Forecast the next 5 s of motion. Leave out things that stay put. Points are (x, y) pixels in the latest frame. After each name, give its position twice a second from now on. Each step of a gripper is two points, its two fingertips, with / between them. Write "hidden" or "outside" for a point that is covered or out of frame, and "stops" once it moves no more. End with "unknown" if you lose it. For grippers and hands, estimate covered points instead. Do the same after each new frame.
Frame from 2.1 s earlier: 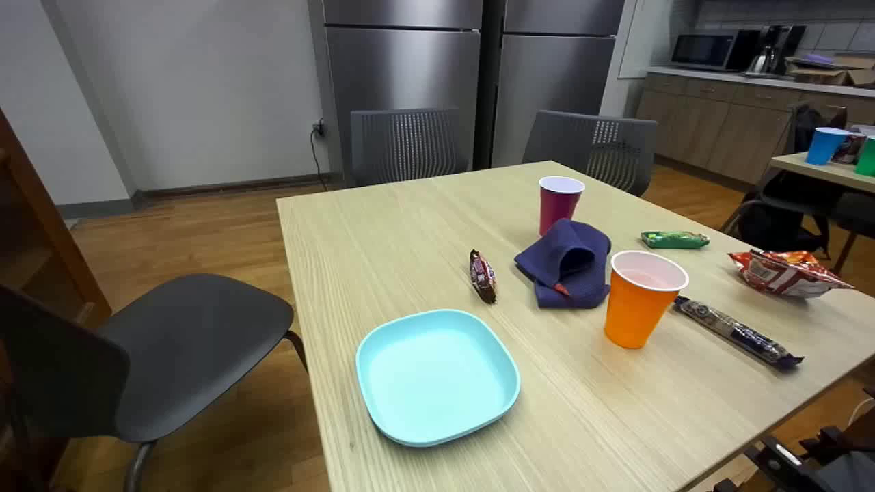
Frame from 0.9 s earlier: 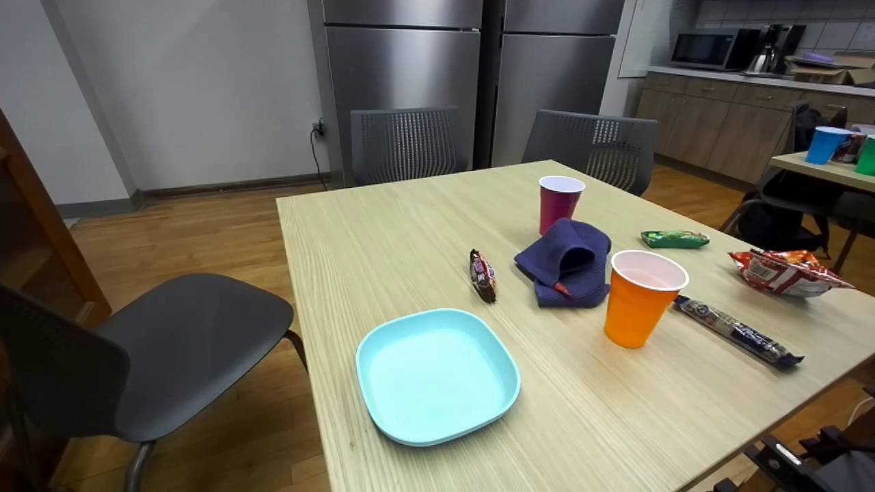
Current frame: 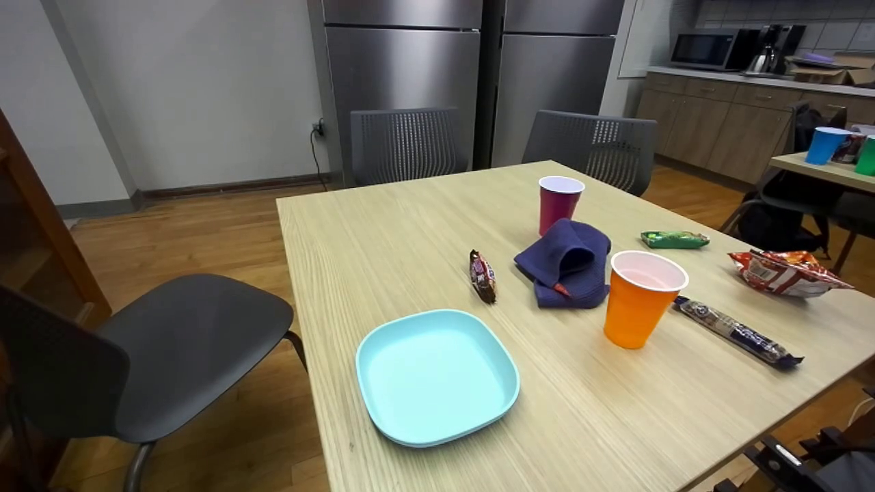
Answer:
gripper: outside outside outside (837, 16)/(756, 5) (764, 74)/(702, 65) (727, 112)/(682, 103) (721, 148)/(683, 138) (727, 189)/(693, 177) (728, 199)/(696, 187) (725, 212)/(691, 201) (709, 232)/(677, 220)

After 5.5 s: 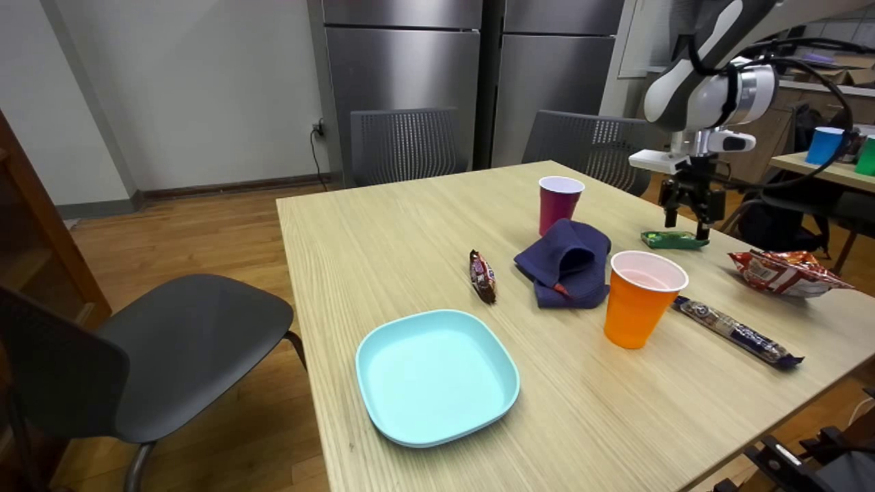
gripper: (704, 239)/(672, 227) (702, 239)/(672, 228) (692, 241)/(679, 236) (689, 236)/(683, 233) (691, 237)/(683, 235) (705, 235)/(678, 226) (711, 239)/(678, 228) (707, 248)/(674, 236) stops

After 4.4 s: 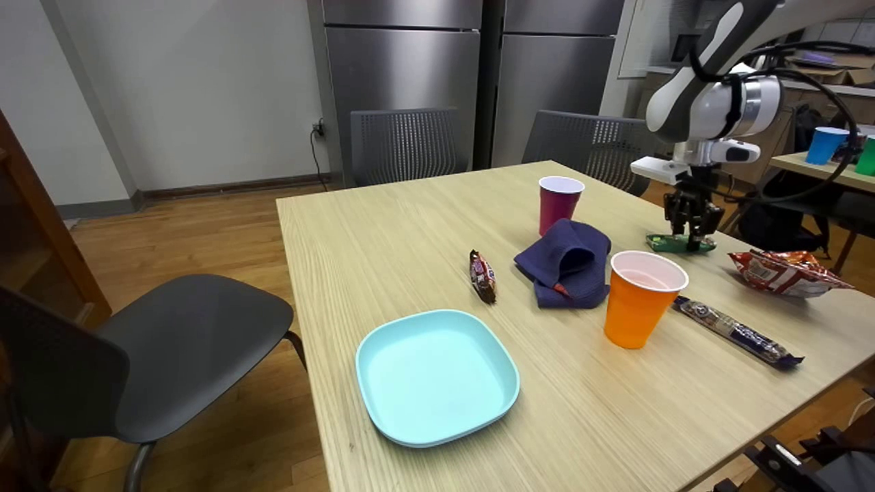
green granola bar: (681, 243) (680, 242) (670, 221) (657, 210) (666, 205) (639, 207) (613, 210) (586, 213) (556, 237) (526, 261) (504, 280)
gripper: (695, 250)/(679, 243) (692, 249)/(680, 243) (679, 227)/(667, 221) (667, 216)/(653, 210) (677, 211)/(661, 204) (664, 203)/(646, 196) (628, 205)/(609, 198) (601, 219)/(581, 213) (574, 239)/(553, 233) (543, 260)/(522, 255) (521, 278)/(500, 275)

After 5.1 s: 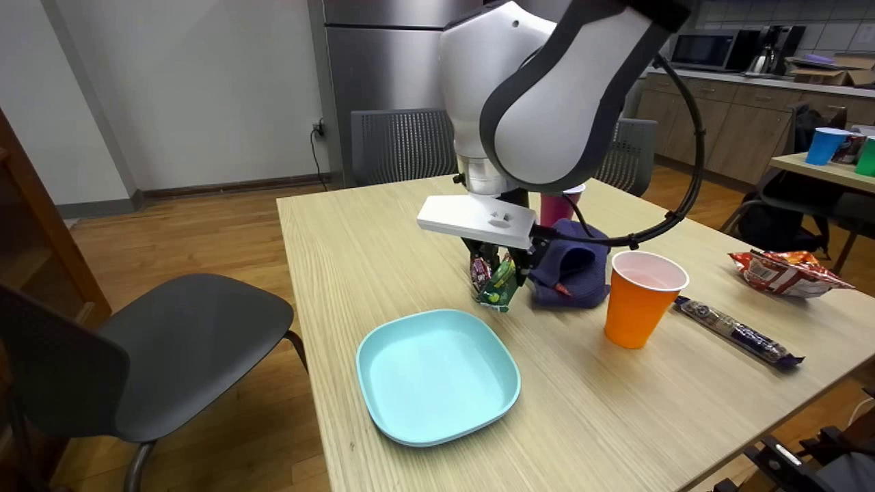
green granola bar: (502, 283) (491, 293) (481, 303) (471, 317) (463, 343) (456, 365) (453, 373) stops
gripper: (520, 280)/(498, 276) (508, 287)/(485, 284) (500, 297)/(476, 296) (487, 307)/(461, 307) (476, 329)/(450, 332) (470, 348)/(443, 355) (481, 345)/(429, 360) (493, 317)/(427, 330) (504, 284)/(442, 290) stops

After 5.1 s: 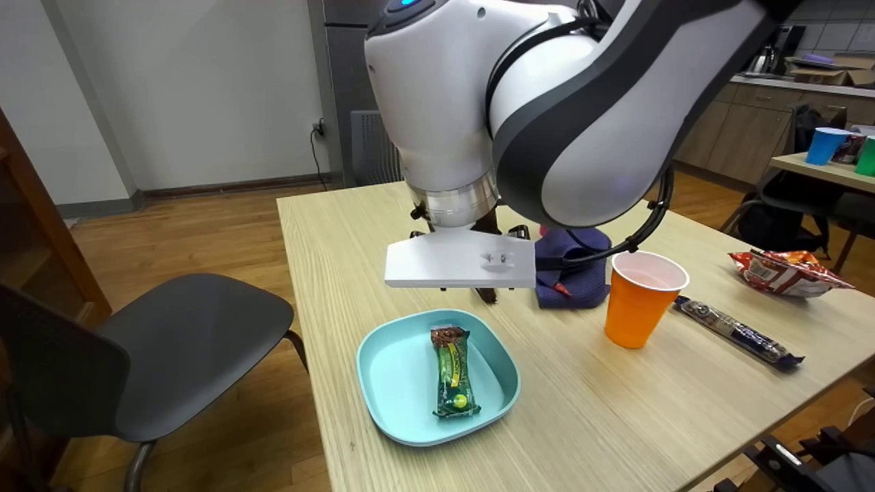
brown Snickers bar: (483, 276) (483, 276) (483, 276) (483, 276) (483, 276) (483, 276) (483, 276) (483, 276) (481, 272) (467, 261) (447, 250)
gripper: (507, 282)/(445, 286) (524, 250)/(468, 249) (522, 238)/(469, 240) (509, 246)/(457, 248) (508, 257)/(459, 258) (509, 263)/(461, 264) (509, 272)/(461, 273) (497, 276)/(470, 277) (485, 276)/(479, 276) (470, 264)/(464, 265) (447, 250)/(441, 251)

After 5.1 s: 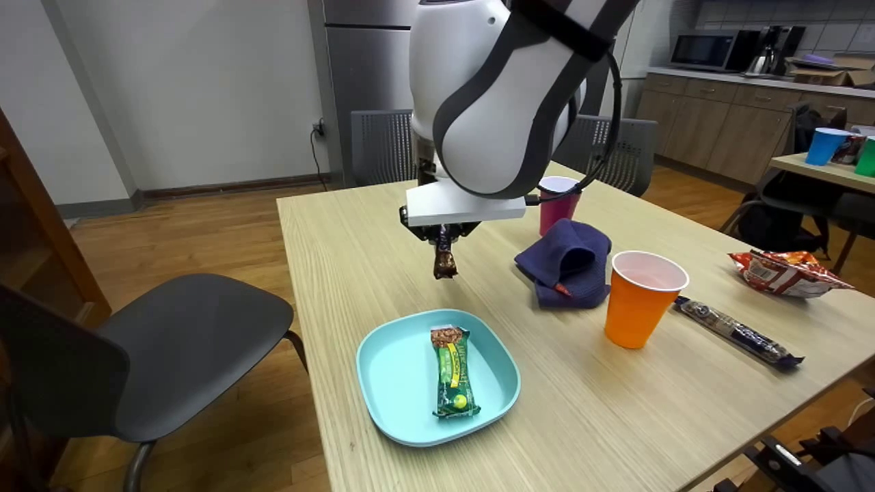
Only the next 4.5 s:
brown Snickers bar: (444, 249) (430, 268) (420, 295) (412, 325) (413, 351) (417, 376) (400, 379) stops
gripper: (445, 250)/(438, 251) (428, 266)/(421, 268) (418, 296)/(410, 298) (408, 324)/(400, 327) (415, 342)/(406, 344) (420, 358)/(404, 364) (439, 316)/(386, 330) (458, 252)/(394, 263) (505, 196)/(442, 206) (518, 189)/(456, 199)

